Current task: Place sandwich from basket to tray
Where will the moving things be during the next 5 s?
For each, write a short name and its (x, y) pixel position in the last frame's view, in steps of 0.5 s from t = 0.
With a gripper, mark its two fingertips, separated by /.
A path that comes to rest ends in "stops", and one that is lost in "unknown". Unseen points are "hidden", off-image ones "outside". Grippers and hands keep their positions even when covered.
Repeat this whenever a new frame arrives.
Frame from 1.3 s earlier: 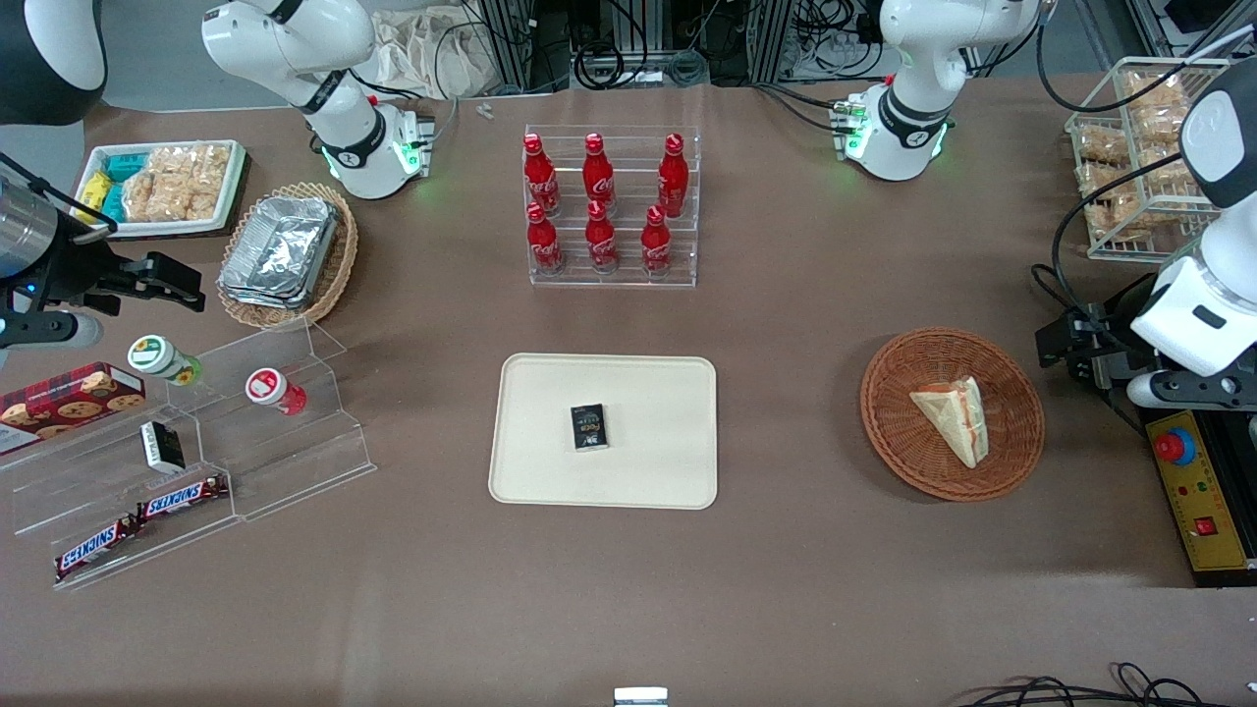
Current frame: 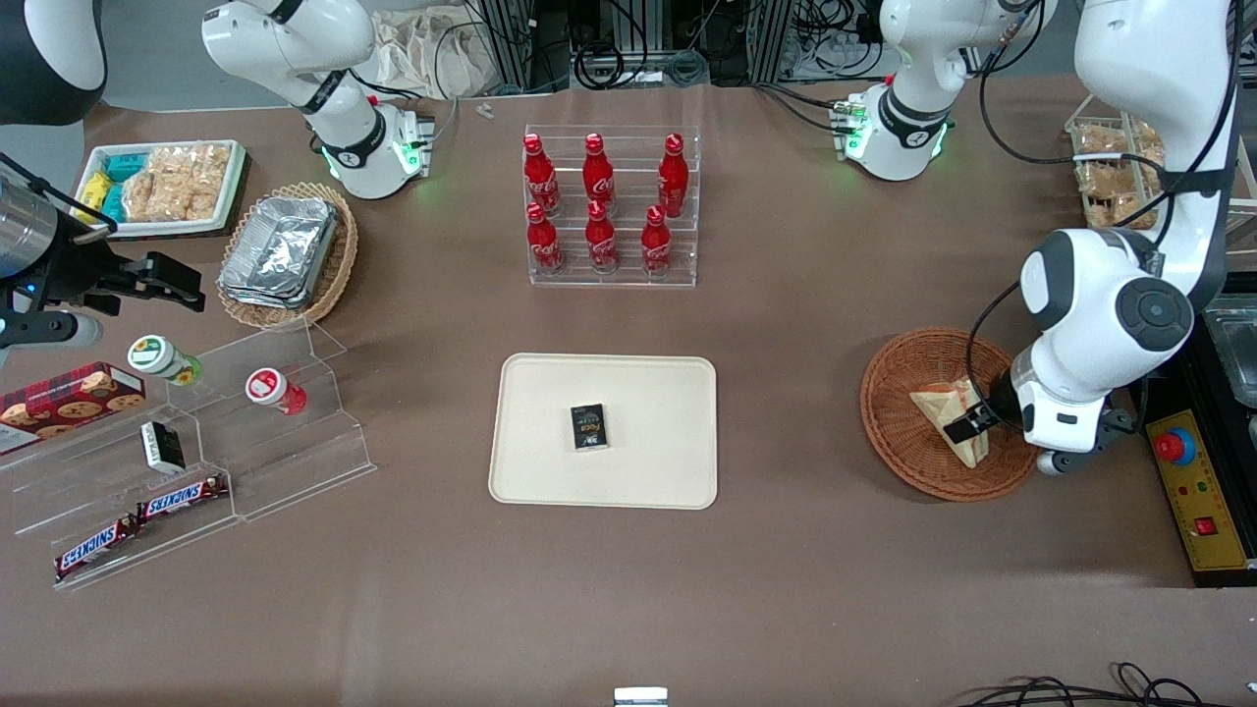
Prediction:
wrapped triangular sandwich: (955, 418) (955, 418) (955, 418) (955, 418) (951, 422) (962, 430) (969, 418) (854, 420) hidden hidden (680, 434)
gripper: (959, 442)/(1002, 410) (946, 444)/(983, 410) (945, 447)/(983, 413) (951, 432)/(991, 398) (948, 440)/(972, 414) (970, 446)/(982, 432) (978, 430)/(988, 421) (791, 438)/(804, 434) (696, 442)/(708, 441) (677, 434)/(691, 434) (661, 445)/(711, 442)

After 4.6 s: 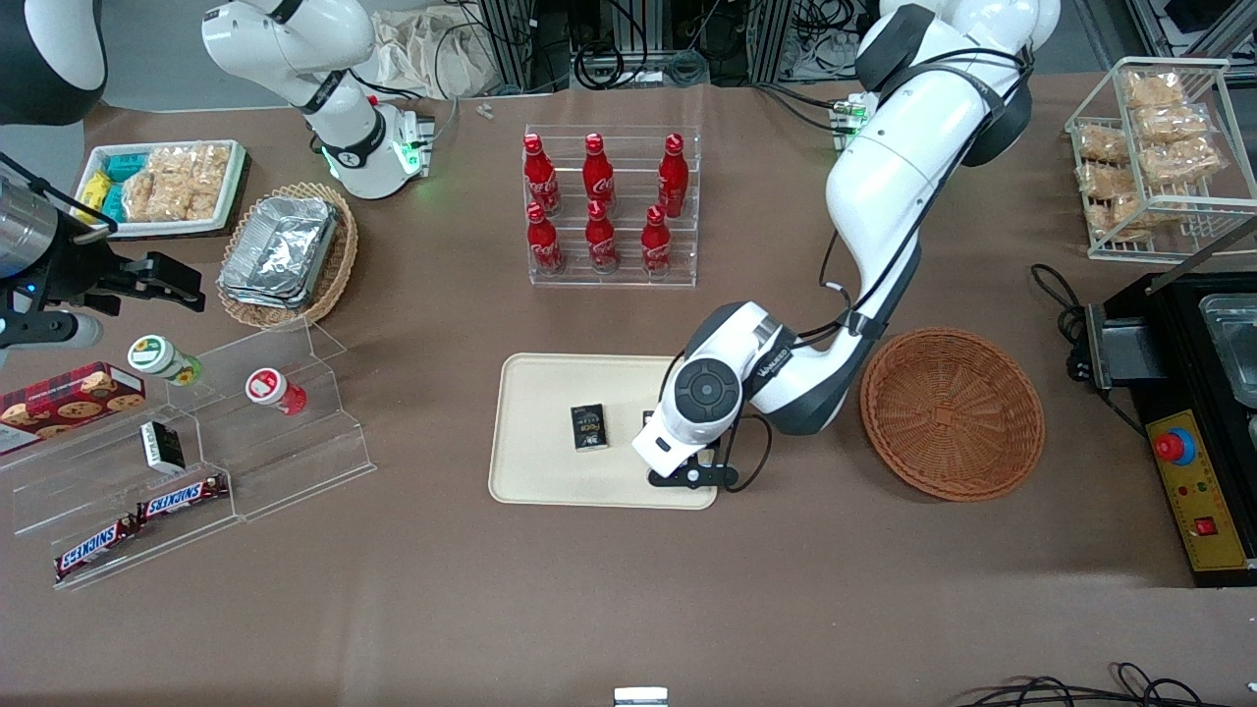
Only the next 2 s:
gripper: (673, 435)/(696, 434) (671, 451)/(728, 445) (828, 458)/(894, 432) (966, 369)/(1041, 354) (1005, 347)/(1080, 339)

